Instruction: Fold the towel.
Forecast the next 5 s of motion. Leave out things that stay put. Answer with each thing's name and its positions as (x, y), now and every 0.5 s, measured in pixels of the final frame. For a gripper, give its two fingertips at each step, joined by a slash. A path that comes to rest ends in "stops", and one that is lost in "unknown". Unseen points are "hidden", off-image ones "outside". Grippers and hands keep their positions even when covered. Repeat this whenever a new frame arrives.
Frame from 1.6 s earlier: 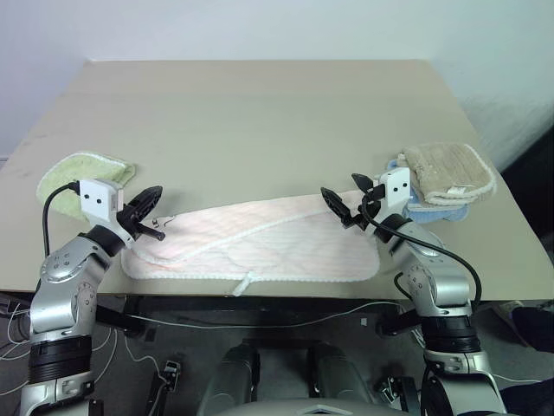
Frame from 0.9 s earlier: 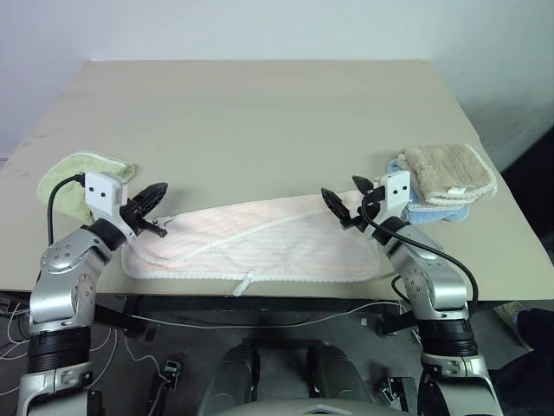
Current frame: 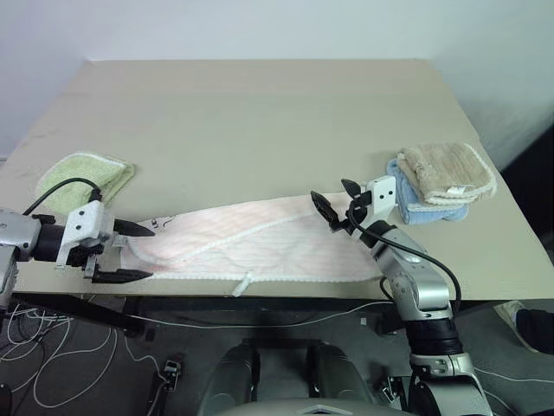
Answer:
pink towel: (258, 241) (258, 241) (258, 241) (258, 241) (258, 241) (258, 241) (258, 241) (256, 240) (255, 235) (252, 170) (249, 138)
left gripper: (155, 234)/(153, 274) (157, 243)/(156, 272) (160, 253)/(158, 269) (156, 257)/(158, 264) (156, 258)/(158, 265) (159, 258)/(160, 265) (161, 259)/(161, 265) (161, 255)/(162, 261) (149, 213)/(151, 218) (122, 145)/(125, 150) (103, 116)/(105, 121)
right gripper: (311, 191)/(341, 179) (311, 192)/(342, 181) (311, 193)/(342, 182) (321, 195)/(351, 180) (358, 202)/(381, 170) (359, 210)/(368, 174) (349, 208)/(354, 179) (352, 201)/(350, 196) (363, 186)/(360, 181) (385, 129)/(384, 123) (400, 114)/(401, 108)

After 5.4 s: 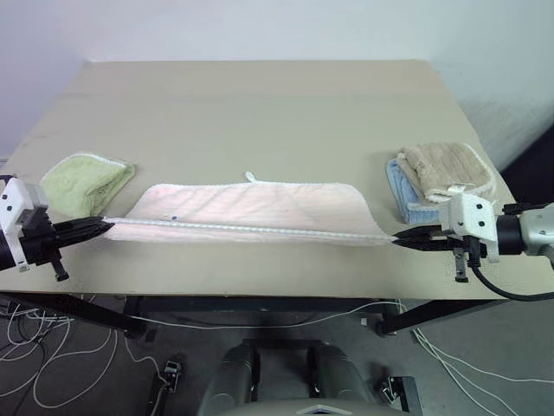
pink towel: (249, 214) (250, 218) (250, 210) (251, 208) (252, 208) (252, 208) (251, 208) (248, 209) (249, 209) (287, 205) (263, 208)
left gripper: (112, 220)/(114, 224) (113, 223)/(117, 226) (134, 190)/(137, 194) (135, 181)/(148, 191) (124, 174)/(152, 196) (151, 185)/(176, 213) (195, 207)/(212, 237) (211, 214)/(228, 246) (210, 217)/(228, 248) (212, 216)/(229, 247) (215, 215)/(232, 246)
right gripper: (392, 242)/(393, 236) (386, 236)/(388, 229) (364, 193)/(365, 188) (356, 189)/(361, 176) (365, 191)/(380, 167) (366, 205)/(384, 197) (350, 217)/(357, 231) (348, 197)/(357, 223) (354, 209)/(357, 218) (392, 200)/(394, 207) (331, 203)/(334, 206)

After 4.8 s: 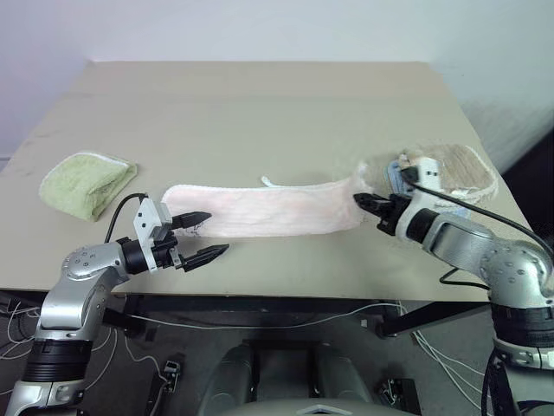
pink towel: (269, 208) (254, 209) (248, 209) (247, 208) (245, 209) (243, 210) (242, 210) (243, 209) (244, 209) (234, 203) (224, 198)
left gripper: (212, 214)/(229, 245) (218, 216)/(236, 246) (221, 217)/(240, 246) (220, 218)/(240, 247) (215, 221)/(236, 249) (200, 215)/(225, 236) (182, 222)/(194, 234) (178, 216)/(176, 229) (177, 200)/(177, 208) (177, 182)/(177, 189) (177, 164)/(177, 169)
right gripper: (353, 196)/(357, 202) (298, 214)/(300, 213) (267, 218)/(276, 206) (283, 194)/(294, 182) (278, 192)/(284, 186) (263, 196)/(266, 192) (271, 180)/(273, 175) (281, 177)/(284, 171) (289, 185)/(291, 179) (300, 180)/(302, 175) (310, 176)/(313, 171)

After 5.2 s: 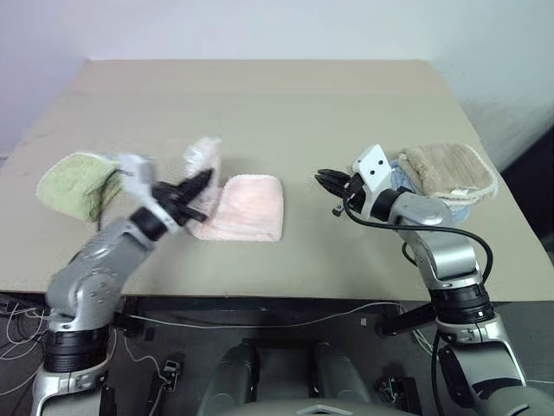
pink towel: (233, 198) (245, 206) (246, 207) (244, 207) (241, 206) (239, 208) (238, 211) (235, 209) (237, 209) (244, 208) (250, 209)
left gripper: (211, 169)/(211, 173) (273, 216)/(275, 218) (267, 213)/(283, 224) (258, 211)/(281, 236) (235, 193)/(239, 198) (230, 200)/(232, 203) (228, 209)/(229, 211) (177, 173)/(177, 177) (192, 197)/(190, 203) (223, 215)/(216, 224) (240, 220)/(233, 228)
right gripper: (315, 176)/(318, 171) (320, 178)/(323, 172) (321, 177)/(324, 172) (321, 177)/(324, 172) (294, 178)/(295, 174) (270, 197)/(272, 193) (253, 217)/(255, 213) (274, 200)/(275, 197) (287, 192)/(289, 189) (291, 189)/(293, 185) (294, 188)/(295, 185)

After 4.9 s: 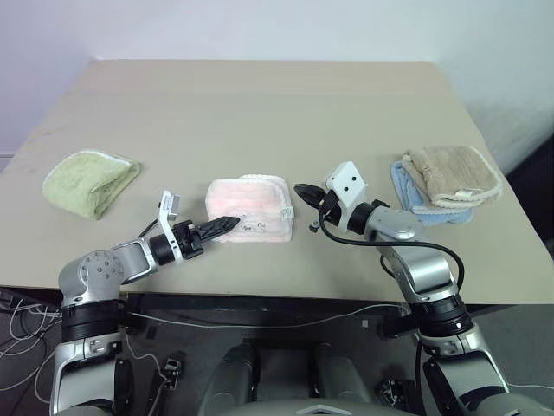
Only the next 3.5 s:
pink towel: (249, 209) (252, 210) (240, 191) (171, 154) (78, 159) (59, 167) (64, 165) (57, 167)
left gripper: (240, 218)/(232, 228) (241, 225)/(236, 230) (222, 198)/(219, 203) (157, 157)/(156, 162) (74, 165)/(74, 170) (72, 179)/(70, 192) (113, 198)/(118, 212) (152, 179)/(187, 190)
right gripper: (293, 188)/(295, 185) (294, 188)/(296, 185) (294, 187)/(296, 184) (294, 186)/(296, 182) (294, 184)/(295, 181) (290, 185)/(292, 181) (292, 185)/(294, 182) (308, 182)/(311, 179)

